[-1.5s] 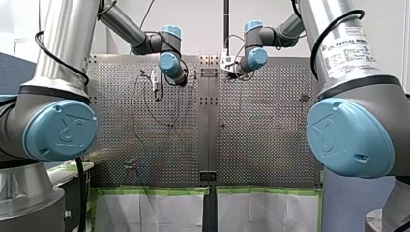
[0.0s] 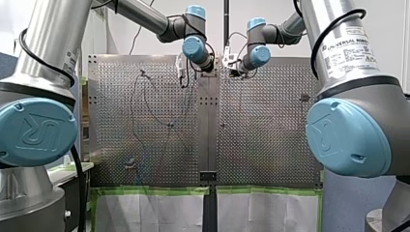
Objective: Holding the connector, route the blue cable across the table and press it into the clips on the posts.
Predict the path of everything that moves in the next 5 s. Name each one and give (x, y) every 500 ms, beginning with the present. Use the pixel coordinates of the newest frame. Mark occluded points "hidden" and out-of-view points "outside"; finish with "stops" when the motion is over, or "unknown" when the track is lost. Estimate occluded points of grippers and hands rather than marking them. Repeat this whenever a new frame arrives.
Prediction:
robot's left gripper: (211, 65) (211, 73) (211, 68) (211, 74) (209, 75) (212, 83) (211, 92) (211, 103) (211, 125) (213, 134) (213, 133)
robot's right gripper: (232, 72) (232, 72) (232, 72) (232, 72) (232, 72) (233, 82) (236, 95) (240, 106) (241, 115) (240, 123) (239, 126)

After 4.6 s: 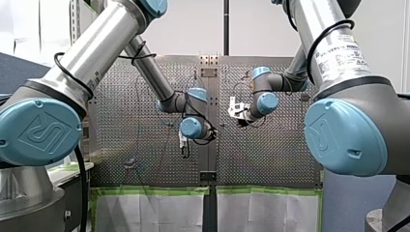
robot's left gripper: (214, 132) (212, 131) (214, 126) (213, 130) (212, 127) (210, 131) (213, 125) (225, 122) (237, 115) (237, 126) (239, 119)
robot's right gripper: (240, 122) (240, 127) (244, 125) (247, 124) (251, 125) (254, 122) (252, 122) (254, 122) (256, 122) stops

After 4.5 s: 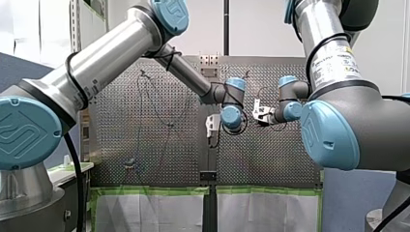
blue cable with connector: (173, 115) (173, 115) (173, 115) (173, 115) (174, 115) (175, 114) (176, 113) (177, 111) (179, 109) stops
robot's left gripper: (237, 126) (239, 119) (241, 125) (243, 128) (240, 129) (238, 129) (238, 114) (240, 109) (238, 93) (240, 83) (234, 81)
robot's right gripper: (259, 122) (259, 122) (259, 122) (258, 122) (259, 122) (259, 121) (258, 111) (261, 101) (262, 83) (262, 69) (261, 72)

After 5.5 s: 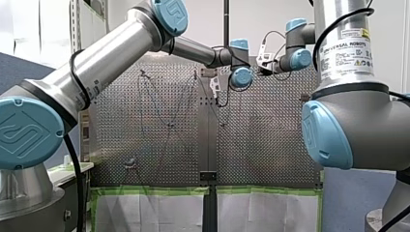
robot's left gripper: (234, 81) (235, 78) (235, 78) (238, 82) (239, 80) (240, 68) (233, 54) (226, 42) (218, 29) (208, 31) (199, 46)

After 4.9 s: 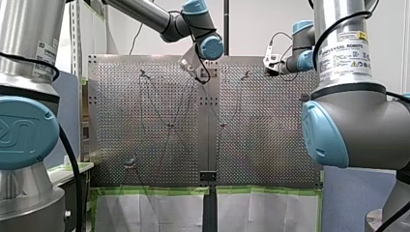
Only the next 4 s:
robot's left gripper: (201, 43) (197, 55) (199, 61) (201, 67) (202, 91) (196, 115) (186, 128) stops

